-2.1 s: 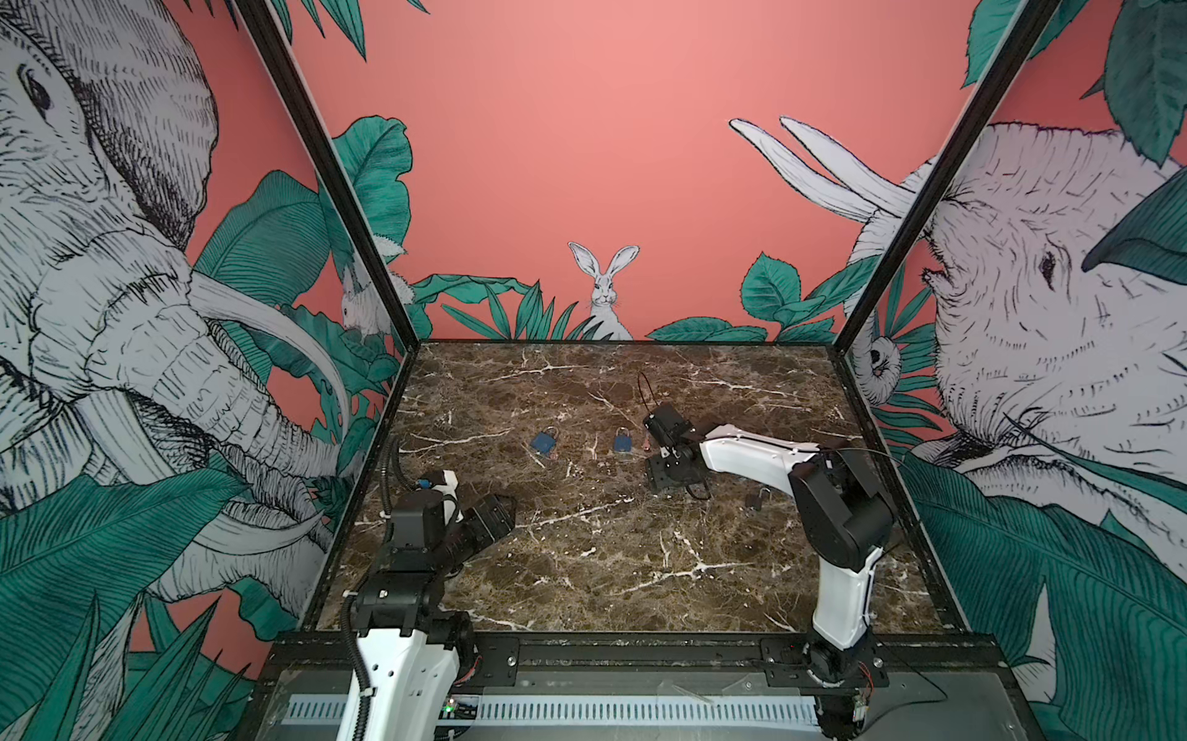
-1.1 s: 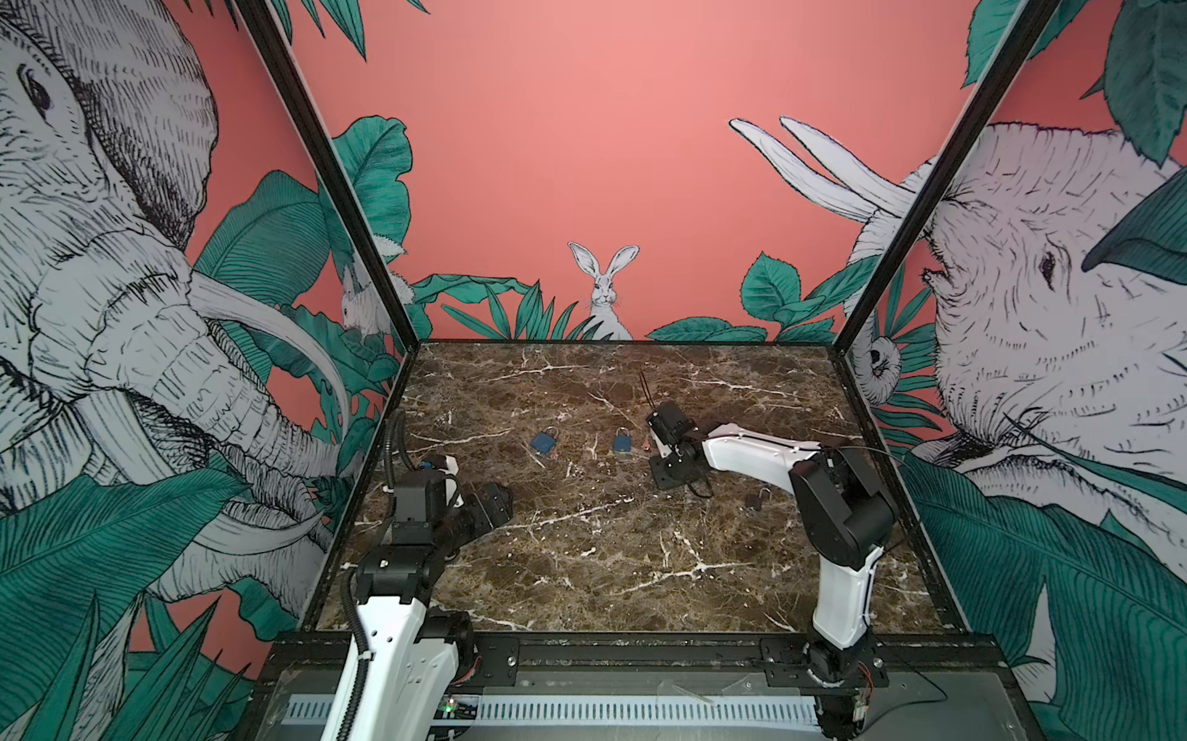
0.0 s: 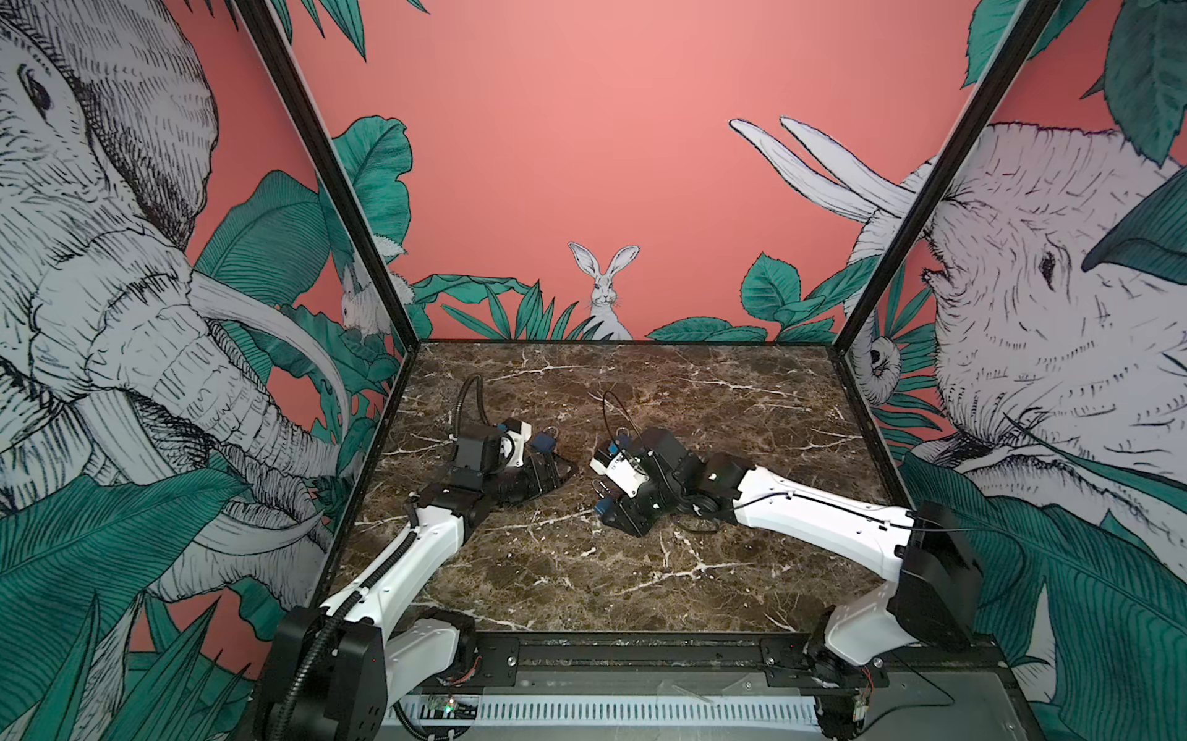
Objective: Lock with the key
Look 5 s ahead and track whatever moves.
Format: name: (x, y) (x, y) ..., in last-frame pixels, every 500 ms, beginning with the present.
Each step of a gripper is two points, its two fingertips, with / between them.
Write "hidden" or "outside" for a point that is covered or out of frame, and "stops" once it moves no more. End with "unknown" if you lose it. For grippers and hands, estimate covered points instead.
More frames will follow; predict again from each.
blue padlock: (603, 508) (601, 506) (605, 502) (605, 501) (603, 497) (601, 492) (595, 482) (592, 477) stops
robot's left gripper: (551, 481)/(577, 468) (584, 473)/(606, 466) (578, 482)/(600, 475) (575, 481)/(597, 473) (565, 475)/(586, 468) (581, 463)/(597, 463) (586, 460)/(600, 460) (583, 457)/(598, 457) (577, 462)/(591, 459) stops
robot's right gripper: (603, 520)/(613, 509) (601, 520)/(610, 508) (606, 515)/(616, 503) (607, 513)/(616, 501) (608, 512)/(617, 499) (606, 502)/(616, 491) (596, 490)/(606, 482) (595, 485)/(605, 478) stops

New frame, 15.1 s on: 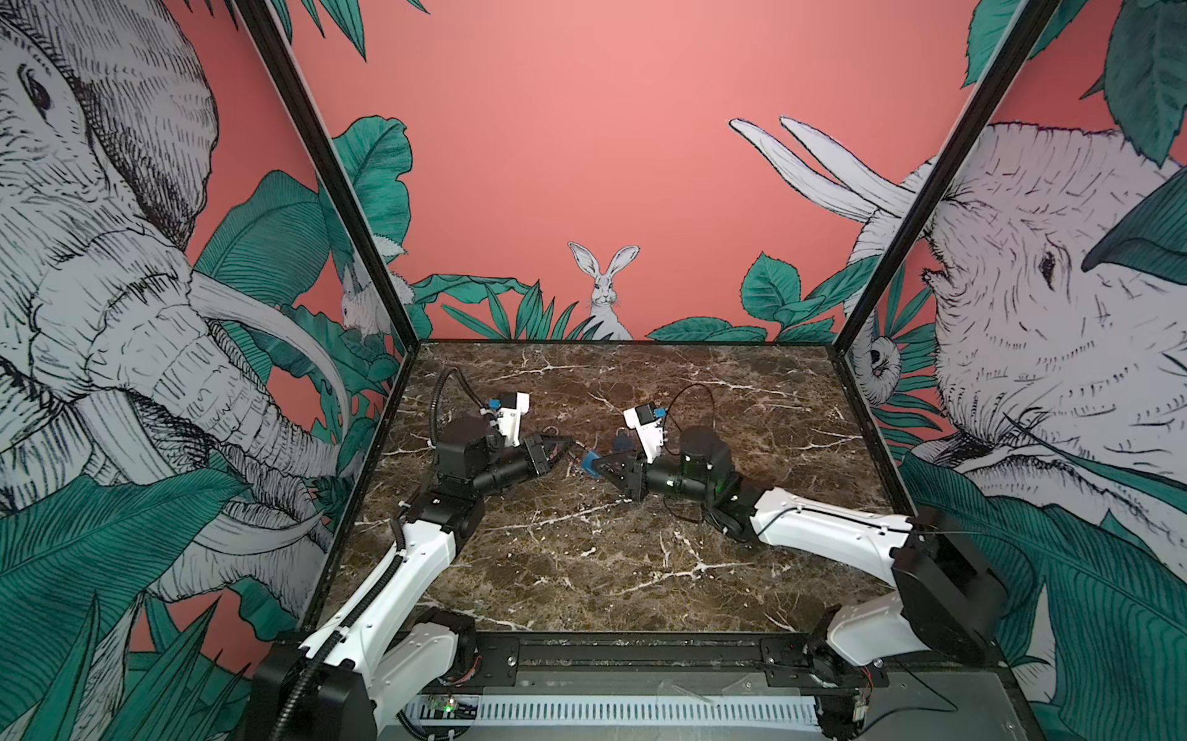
blue padlock: (590, 461) (598, 459) (595, 454) (591, 449) (587, 444) (580, 439) (578, 430) (567, 447) (579, 504) (590, 543) (590, 543)
robot's left gripper: (572, 440)/(572, 440) (578, 442)/(578, 442) (577, 440)/(577, 440) (573, 436)/(573, 436) (570, 431)/(571, 431) (563, 426)/(563, 426) (561, 428)/(562, 428) (603, 463)/(603, 463) (596, 461)/(596, 461) (569, 468)/(570, 468) (564, 494)/(569, 493)
robot's right gripper: (595, 462)/(597, 460) (605, 455)/(606, 456) (601, 451)/(602, 452) (595, 446)/(596, 447) (590, 441)/(591, 442) (582, 434)/(584, 435) (581, 428)/(582, 430) (569, 424)/(570, 425) (582, 439)/(582, 439) (602, 455)/(603, 455) (626, 492)/(628, 493)

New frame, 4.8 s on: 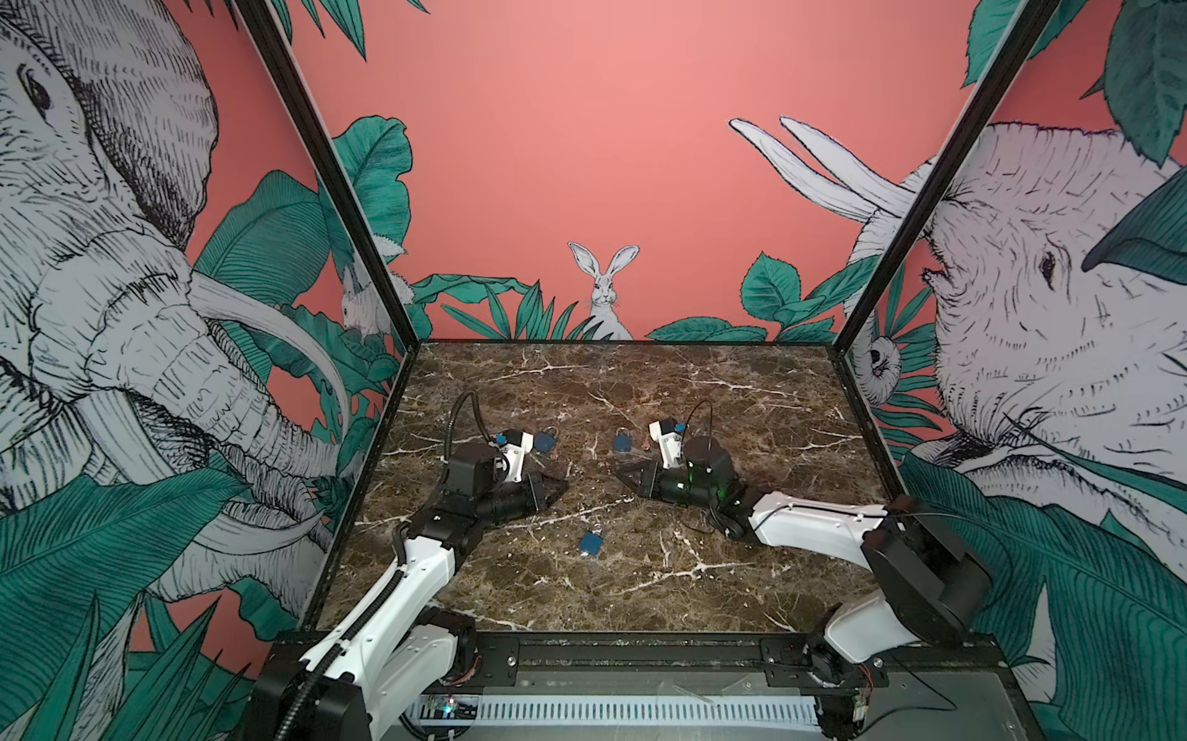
robot's left gripper: (564, 487)/(568, 485) (571, 518)/(579, 517) (576, 529)/(586, 528) (566, 509)/(577, 509) (535, 487)/(549, 487) (490, 455)/(516, 455) (444, 450)/(497, 445) stops
robot's right gripper: (617, 475)/(618, 475) (634, 502)/(635, 502) (648, 519)/(652, 520) (647, 523)/(657, 526) (668, 501)/(687, 502) (736, 487)/(787, 493) (779, 482)/(834, 489) (788, 478)/(841, 487) (778, 477)/(829, 486) (771, 478)/(821, 486) (759, 497)/(790, 505)

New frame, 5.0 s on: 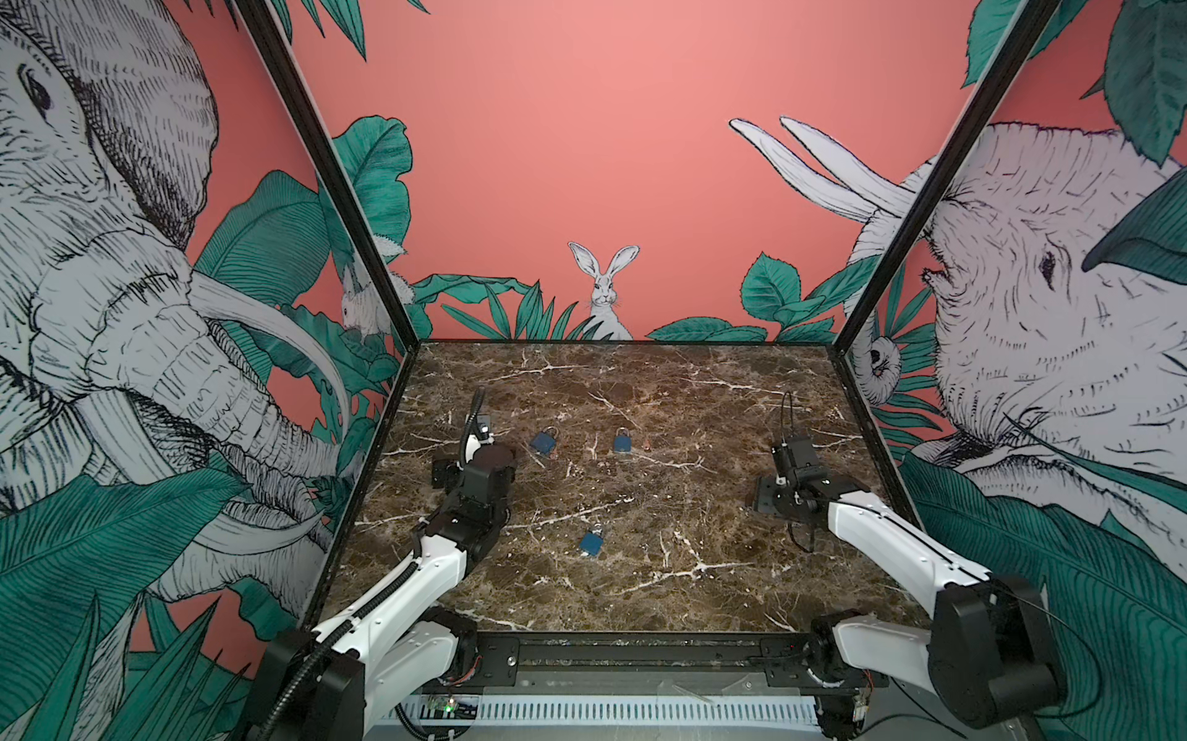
small black padlock: (753, 502) (753, 502) hidden hidden hidden hidden (658, 504) (623, 524) stops
robot's left gripper: (441, 449)/(491, 444) (442, 449)/(492, 443) (443, 451)/(493, 443) (445, 452)/(496, 444) (449, 452)/(501, 445) (475, 446)/(523, 446) (544, 468)/(583, 469) (575, 469)/(610, 468) stops
robot's right gripper: (759, 497)/(790, 505) (750, 507)/(777, 514) (743, 504)/(768, 511) (744, 500)/(761, 504) (737, 501)/(749, 503) (702, 486)/(713, 484) (654, 508)/(663, 500) (616, 533)/(622, 523) (604, 531)/(610, 521) (612, 519)/(619, 508) (613, 528)/(620, 517)

